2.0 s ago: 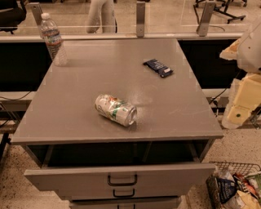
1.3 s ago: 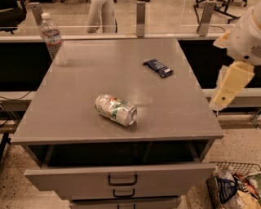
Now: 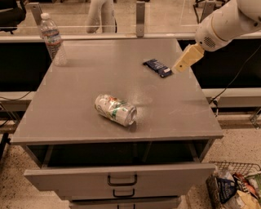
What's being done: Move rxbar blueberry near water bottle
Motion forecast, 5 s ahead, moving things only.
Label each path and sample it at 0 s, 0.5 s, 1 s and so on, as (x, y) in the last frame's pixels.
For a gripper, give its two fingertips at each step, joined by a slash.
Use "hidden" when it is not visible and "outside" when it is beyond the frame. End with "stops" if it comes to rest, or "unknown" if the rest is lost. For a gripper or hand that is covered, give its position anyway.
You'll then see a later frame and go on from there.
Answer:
dark blue rxbar blueberry: (158, 68) (158, 68) (158, 68) (158, 68) (158, 68) (158, 68) (158, 68) (159, 67) (161, 65) (158, 51) (157, 44)
robot gripper with yellow fingers: (174, 71)/(197, 36) (170, 70)/(194, 36) (156, 65)/(184, 38) (146, 63)/(175, 42) (146, 67)/(174, 47) (145, 70)/(172, 52) (150, 70)/(170, 57) (154, 68)/(168, 60) (157, 67)/(165, 61) (154, 52)/(163, 46) (154, 46)/(162, 39)

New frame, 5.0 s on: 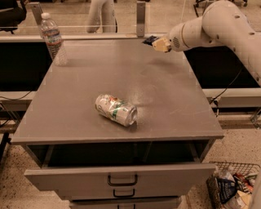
dark blue rxbar blueberry: (157, 44) (149, 43) (124, 37) (108, 42) (92, 47) (81, 53) (79, 60) (78, 64) (77, 68) stops
robot gripper with yellow fingers: (154, 46)/(162, 39) (146, 44)/(154, 37) (122, 40)/(130, 31) (105, 45)/(113, 37) (89, 50)/(96, 42) (77, 56)/(84, 48) (75, 62)/(82, 56) (74, 66)/(81, 59) (72, 70)/(83, 58) (71, 75)/(87, 54) (76, 71)/(96, 45)

